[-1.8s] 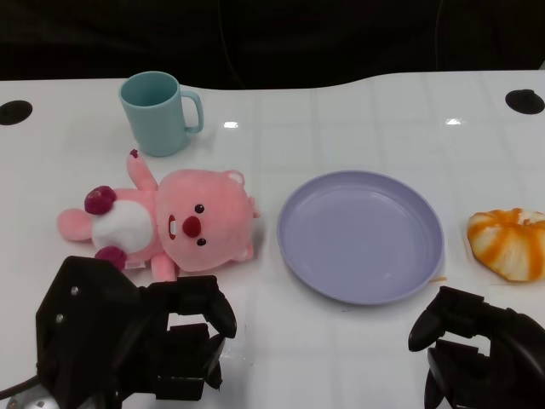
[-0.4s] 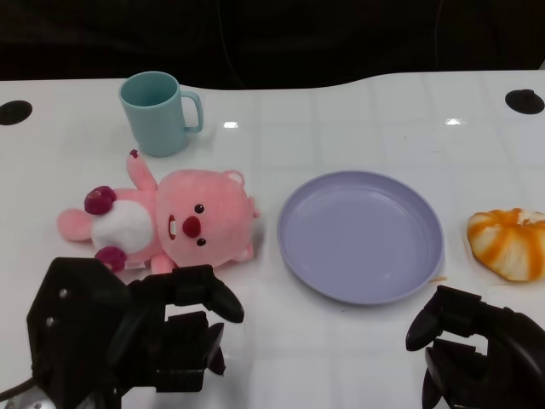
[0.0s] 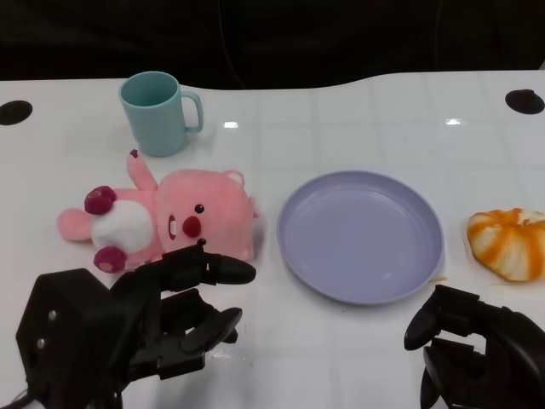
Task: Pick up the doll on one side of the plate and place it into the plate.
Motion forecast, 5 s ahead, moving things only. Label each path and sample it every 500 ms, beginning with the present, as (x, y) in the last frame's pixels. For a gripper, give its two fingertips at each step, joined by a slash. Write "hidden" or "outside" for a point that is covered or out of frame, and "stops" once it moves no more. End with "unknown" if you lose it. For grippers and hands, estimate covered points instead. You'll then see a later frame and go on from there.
left gripper: (240, 311)/(255, 273) (228, 297)/(237, 236) (204, 292)/(209, 203) (170, 272)/(179, 165) (139, 260)/(146, 146) (126, 253)/(136, 154) (134, 253)/(153, 165) (140, 253)/(157, 172) (137, 251)/(148, 182) (139, 253)/(148, 187) (140, 257)/(149, 189)
right gripper: (426, 348)/(407, 348) (425, 349)/(405, 348) (422, 350)/(404, 351) (423, 352)/(404, 352) (425, 354)/(406, 355) (425, 357)/(406, 358) (423, 358)/(404, 359) stops

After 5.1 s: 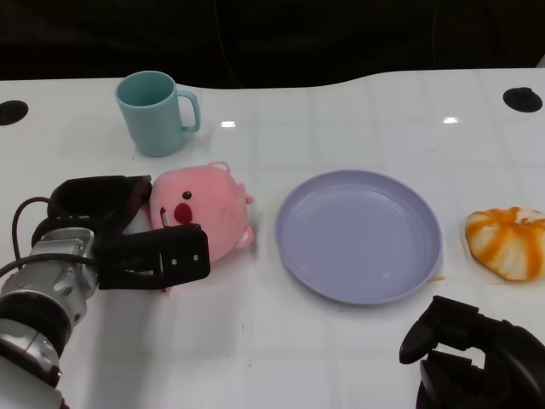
pink plush doll: (162, 221) (158, 225) (153, 219) (177, 209) (222, 198) (284, 193) (333, 193) (365, 206) (372, 211) (375, 214) (375, 214)
left gripper: (140, 258)/(149, 189) (136, 260)/(146, 186) (130, 254)/(140, 179) (152, 244)/(163, 167) (194, 233)/(210, 153) (255, 226)/(275, 146) (304, 224)/(320, 148) (334, 232)/(349, 162) (343, 224)/(365, 143) (348, 215)/(377, 121) (342, 214)/(365, 116)

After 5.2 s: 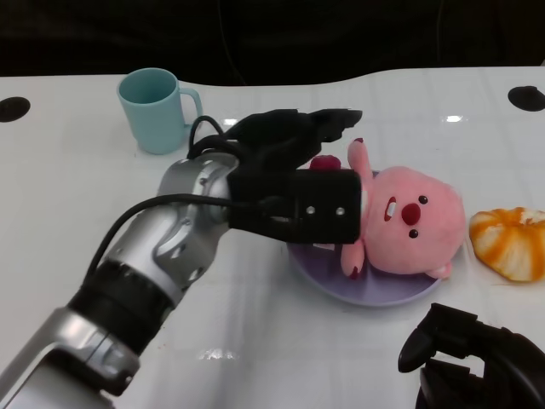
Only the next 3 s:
left gripper: (341, 214)/(361, 114) (324, 230)/(337, 127) (306, 257)/(324, 172) (275, 260)/(301, 256) (244, 305)/(259, 302) (232, 323)/(244, 320) (232, 332)/(242, 329)
right gripper: (422, 369)/(401, 370) (422, 370)/(401, 371) (423, 370)/(403, 371) (426, 367)/(405, 368) (427, 366)/(405, 366) (430, 364)/(409, 365) (434, 364)/(414, 366)

